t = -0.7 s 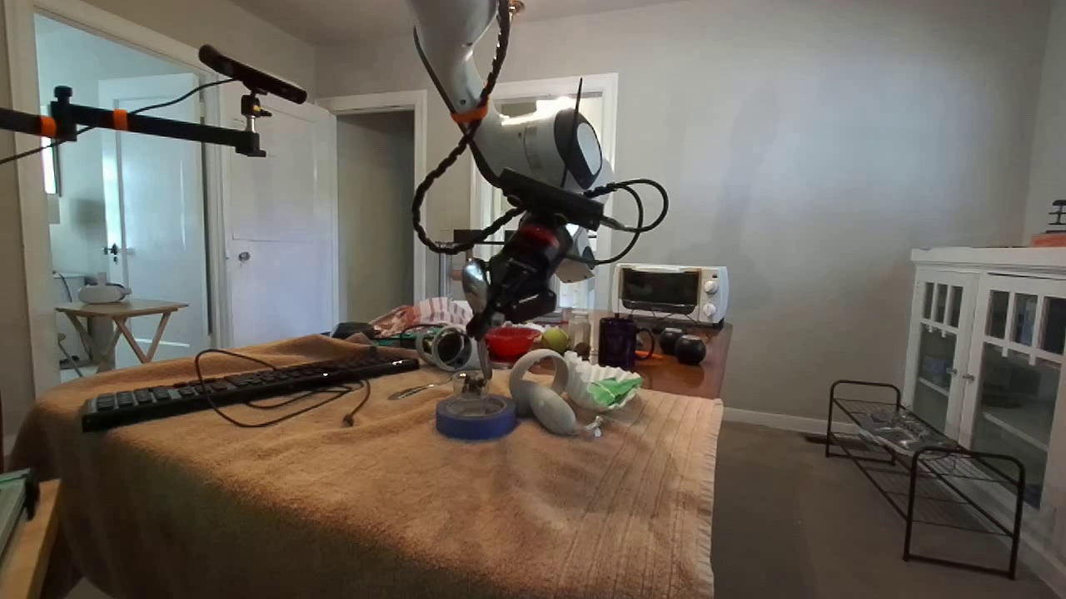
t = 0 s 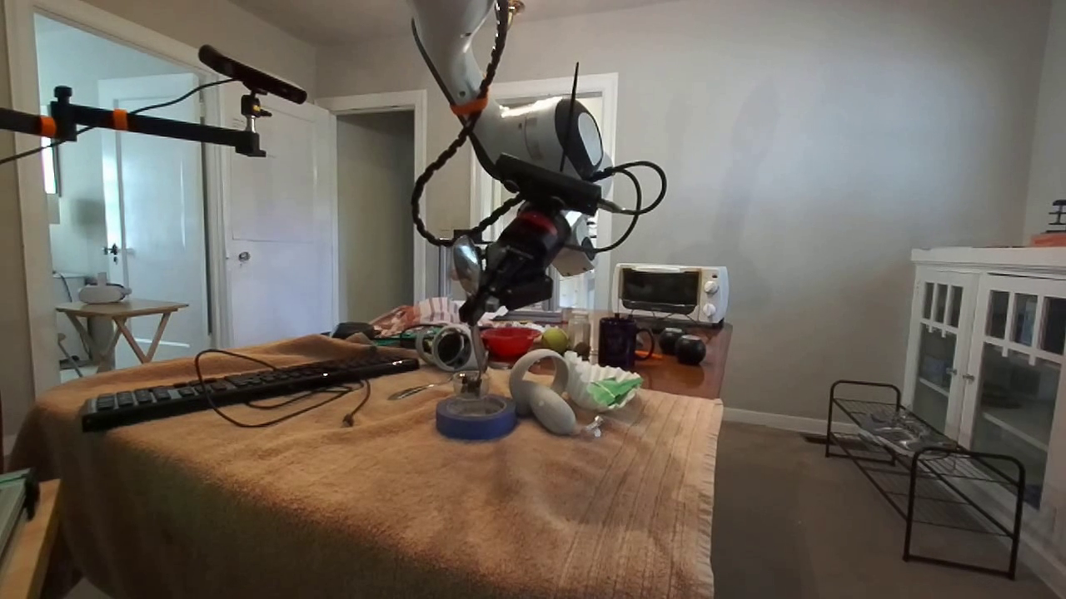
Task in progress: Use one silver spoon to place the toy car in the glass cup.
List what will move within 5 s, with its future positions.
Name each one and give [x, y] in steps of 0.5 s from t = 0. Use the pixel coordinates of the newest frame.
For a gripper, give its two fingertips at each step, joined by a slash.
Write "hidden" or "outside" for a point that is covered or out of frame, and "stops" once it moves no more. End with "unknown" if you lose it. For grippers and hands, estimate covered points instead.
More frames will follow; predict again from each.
silver spoon: [473, 301] [471, 318] [471, 334] [473, 340] [473, 337] [468, 325] [455, 317] [444, 314] [442, 319] stops
gripper: [470, 321]/[467, 319] [464, 332]/[460, 330] [470, 349]/[467, 347] [470, 353]/[466, 351] [471, 351]/[467, 349] [467, 336]/[464, 335] [452, 329]/[449, 327] [440, 331]/[437, 330] [436, 336]/[433, 334] [446, 345]/[443, 343] [443, 345]/[441, 343]

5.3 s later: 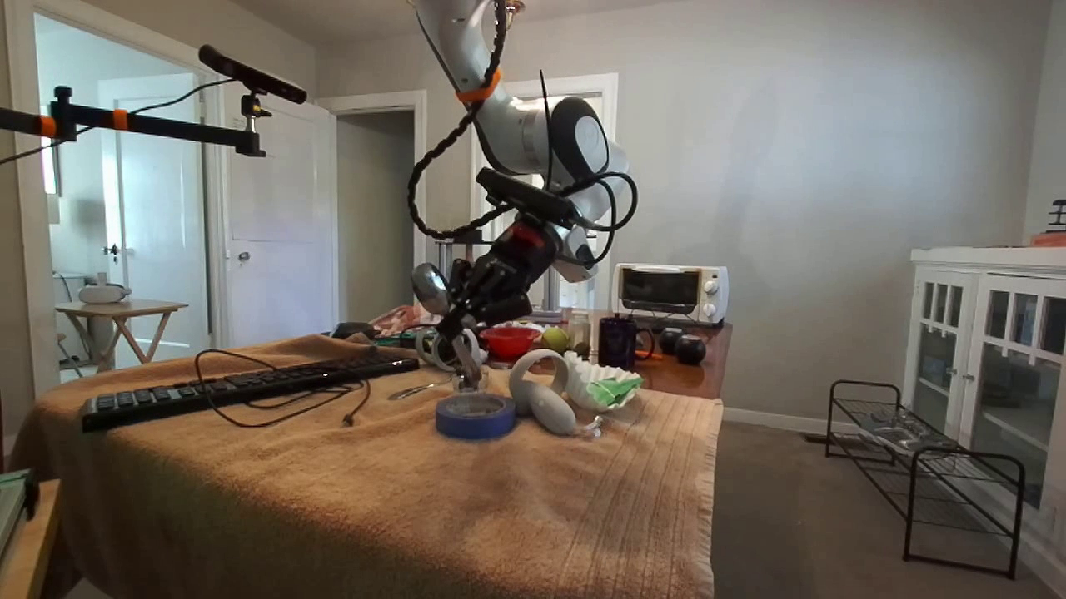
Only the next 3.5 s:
silver spoon: [446, 326] [446, 321] [446, 316] [445, 303] [441, 301] [441, 301] [403, 364] [365, 428]
gripper: [445, 339]/[443, 337] [446, 330]/[443, 329] [442, 326]/[440, 325] [442, 317]/[439, 315] [438, 315]/[435, 313] [437, 314]/[434, 313] [441, 317]/[431, 310] [444, 319]/[429, 308]

